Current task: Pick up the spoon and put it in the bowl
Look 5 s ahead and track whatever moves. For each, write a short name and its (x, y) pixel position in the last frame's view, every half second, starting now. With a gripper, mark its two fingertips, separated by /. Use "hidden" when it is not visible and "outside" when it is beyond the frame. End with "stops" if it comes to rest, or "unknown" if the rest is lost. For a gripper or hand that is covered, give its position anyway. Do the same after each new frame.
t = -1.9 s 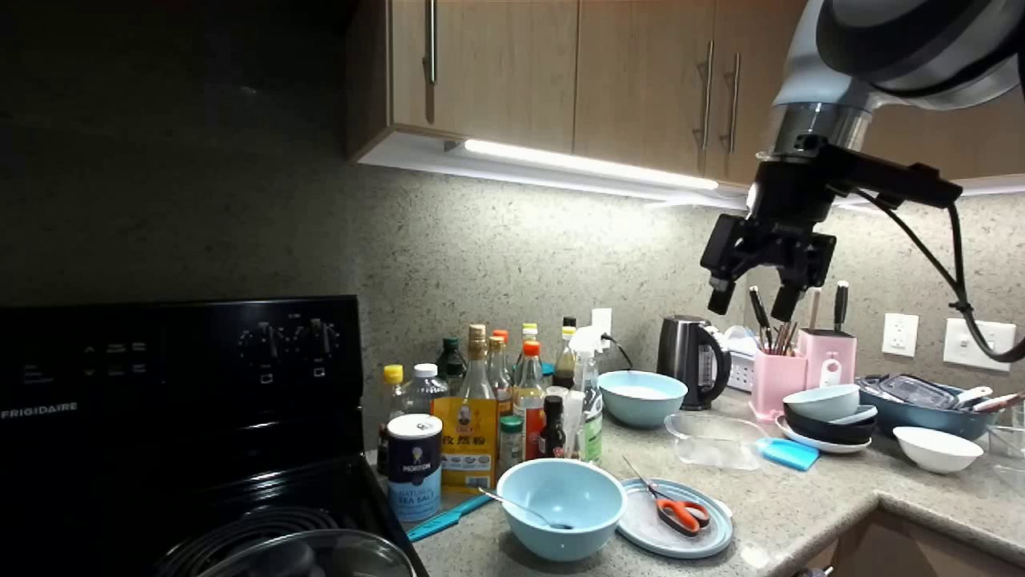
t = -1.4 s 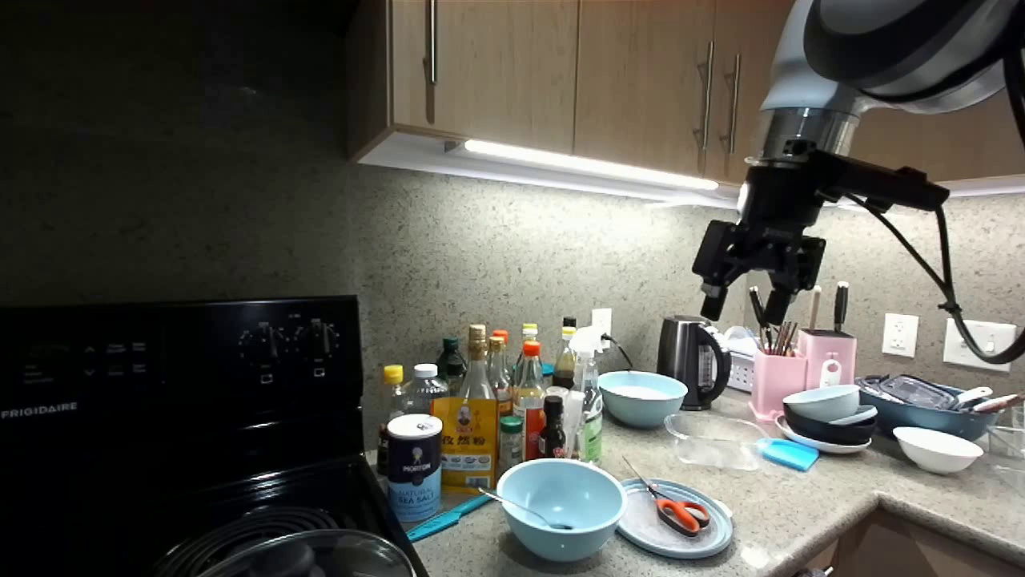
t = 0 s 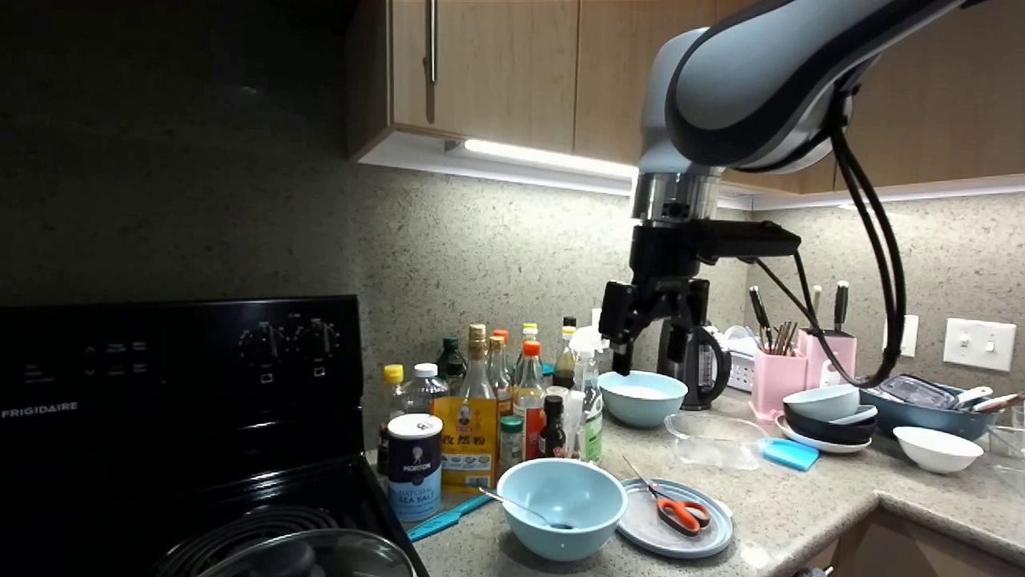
metal spoon: (530, 511) (530, 511) (530, 511) (530, 511) (530, 511) (530, 511) (530, 511) (532, 512) (534, 517) (530, 531) (528, 532)
light blue bowl: (561, 508) (561, 508) (561, 508) (561, 508) (561, 508) (561, 508) (561, 508) (562, 509) (563, 522) (560, 558) (560, 559)
gripper: (673, 361)/(622, 372) (643, 389)/(596, 408) (637, 397)/(590, 416) (592, 450)/(546, 476) (575, 461)/(530, 490) (554, 471)/(514, 503) (517, 477)/(479, 511) (497, 488)/(476, 508) (487, 482)/(485, 484) (481, 470)/(480, 472) (474, 432)/(472, 433)

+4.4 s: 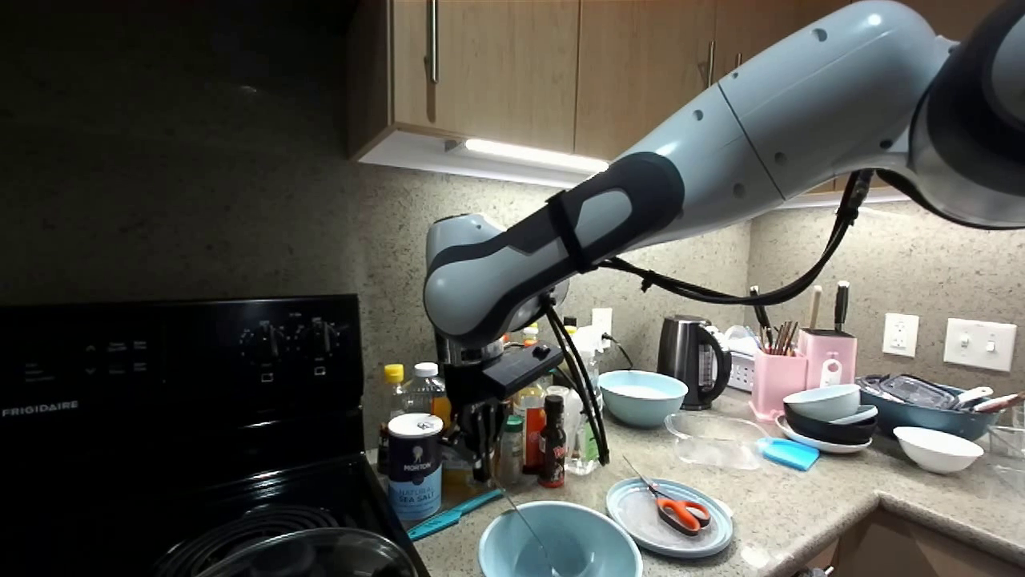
gripper: (485, 477)/(483, 478) (474, 433)/(473, 434) (484, 431)/(466, 444) (514, 442)/(469, 464) (521, 442)/(470, 465) (526, 506)/(472, 535) (532, 512)/(478, 541) (519, 514)/(489, 529) (504, 509)/(502, 510) (508, 499)/(492, 506) (515, 503)/(492, 513)

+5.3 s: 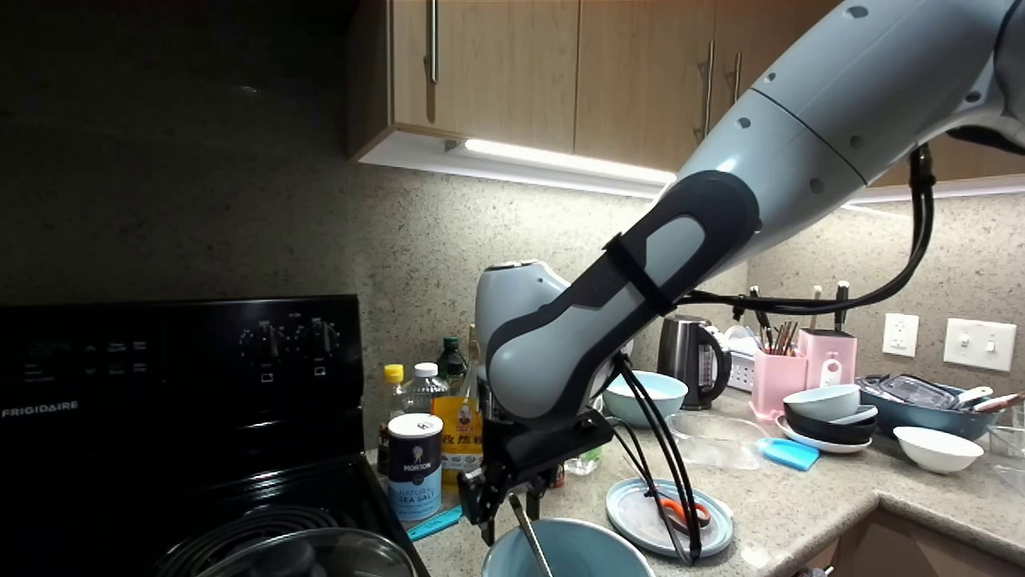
gripper: (531, 518)/(491, 538) (538, 512)/(483, 538) (527, 503)/(473, 530) (523, 475)/(467, 501) (549, 509)/(485, 533) (557, 523)/(493, 548) (550, 513)/(488, 540) (546, 476)/(482, 498) (553, 529)/(478, 551) (558, 527)/(484, 546) (586, 538)/(513, 550)

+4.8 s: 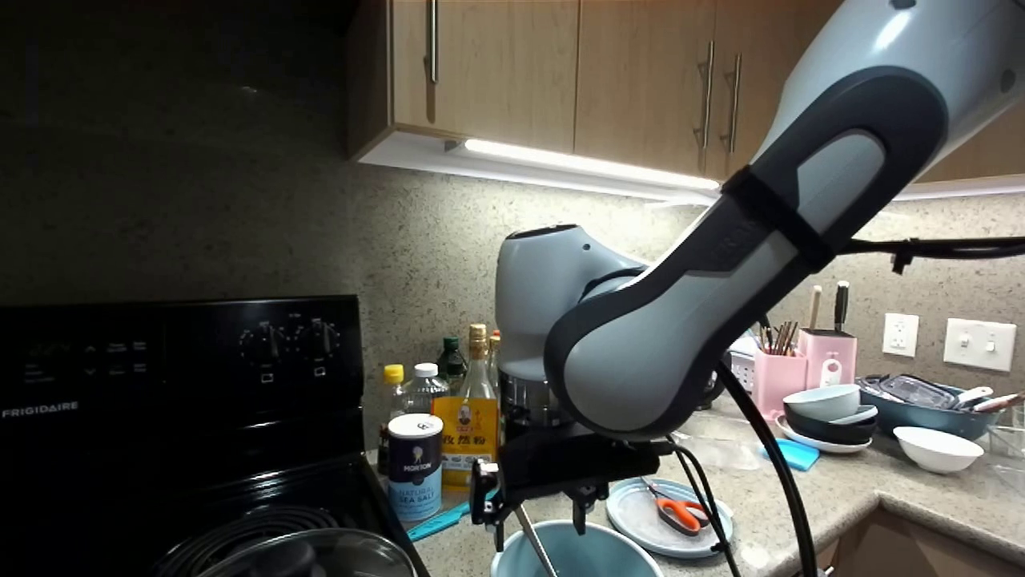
metal spoon: (536, 542) (536, 542) (536, 543) (537, 544) (538, 544) (537, 545) (524, 541) (509, 531) (527, 522) (590, 491) (610, 496)
light blue bowl: (577, 572) (577, 572) (575, 570) (569, 566) (557, 557) (548, 550) stops
gripper: (575, 527)/(502, 542) (597, 563)/(520, 573) (592, 562)/(520, 567) (568, 548)/(518, 554) (540, 534)/(522, 536) (531, 523)/(523, 524) (517, 508)/(509, 509) (509, 489)/(500, 489) (523, 475)/(514, 475) (606, 445)/(597, 444) (613, 450)/(604, 448)

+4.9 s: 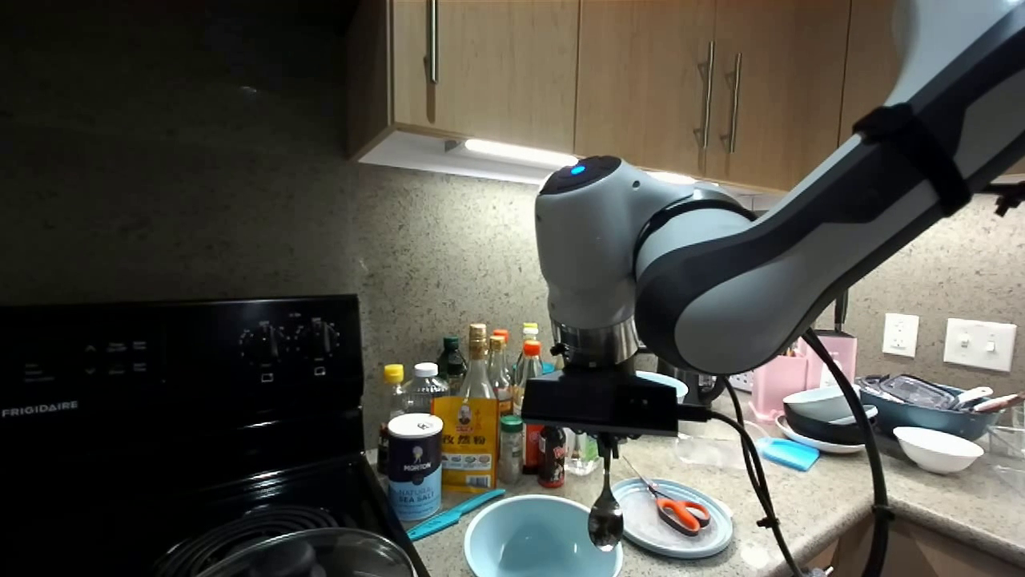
metal spoon: (605, 500) (643, 469) (681, 437) (694, 417) (698, 403) (709, 393) (721, 394) (731, 397) (728, 402) stops
gripper: (613, 450)/(604, 448) (641, 435)/(632, 434) (707, 386)/(699, 385) (704, 385)/(696, 384) (711, 368)/(704, 366) (726, 365)/(720, 364) (746, 366)/(740, 365) (755, 371)/(749, 370) (751, 374)/(746, 373) (748, 377)/(743, 375) (748, 383)/(743, 381)

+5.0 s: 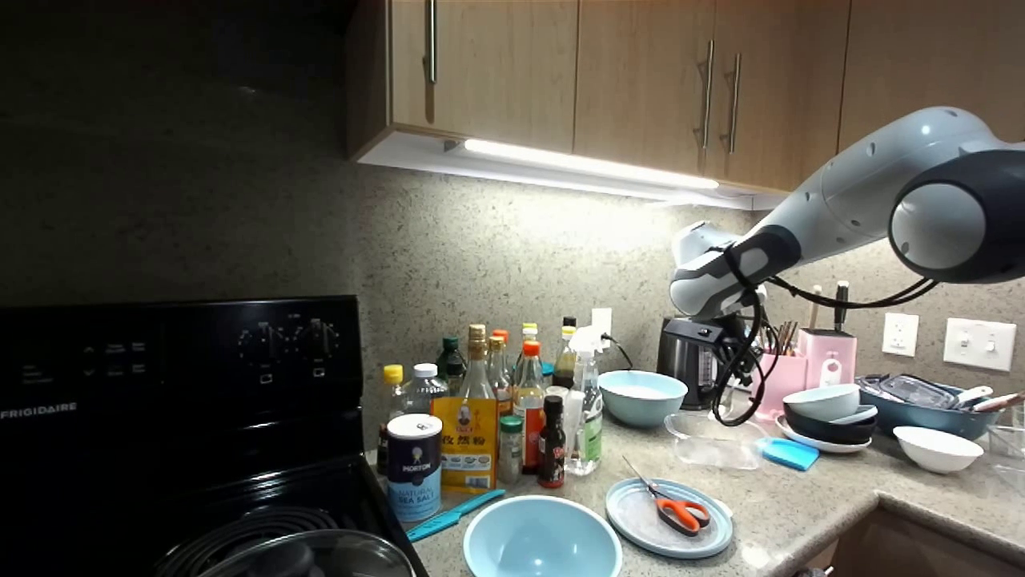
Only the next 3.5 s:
metal spoon: (724, 402) (721, 409) (718, 415) (715, 423) (712, 435) (713, 440) stops
gripper: (748, 383)/(743, 381) (748, 389)/(743, 388) (746, 396)/(741, 395) (737, 402)/(733, 401) (729, 416)/(725, 415) (737, 418)/(726, 414) (743, 396)/(717, 388) (744, 396)/(713, 386)

